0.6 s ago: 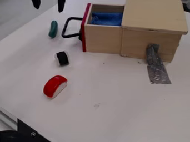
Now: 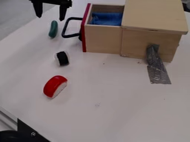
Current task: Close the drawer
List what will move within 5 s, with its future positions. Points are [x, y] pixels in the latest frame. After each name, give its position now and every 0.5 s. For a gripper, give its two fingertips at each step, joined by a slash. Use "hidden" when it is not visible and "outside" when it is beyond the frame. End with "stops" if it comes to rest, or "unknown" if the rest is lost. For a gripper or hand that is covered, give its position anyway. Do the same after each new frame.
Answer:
wooden drawer with red front: [106, 29] [106, 29] [106, 29] [106, 29] [106, 29] [106, 29] [108, 29] [110, 29] [112, 29] [115, 29] [118, 30]
black robot gripper: [39, 17]/[61, 21] [41, 18]/[63, 22] [43, 19]/[64, 22] [45, 20]/[66, 23] [49, 22]/[69, 25] [54, 24]/[73, 29] [57, 25]/[76, 29] [61, 24]/[80, 27] [66, 23]/[84, 26] [66, 26]/[85, 29] [68, 27]/[87, 31]

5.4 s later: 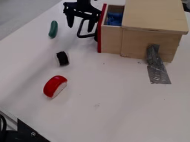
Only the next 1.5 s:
wooden drawer with red front: [121, 30] [126, 31] [129, 31] [138, 33]
black robot gripper: [71, 28]/[89, 32] [74, 29]/[93, 35] [76, 31]/[94, 36] [85, 32]/[103, 38]

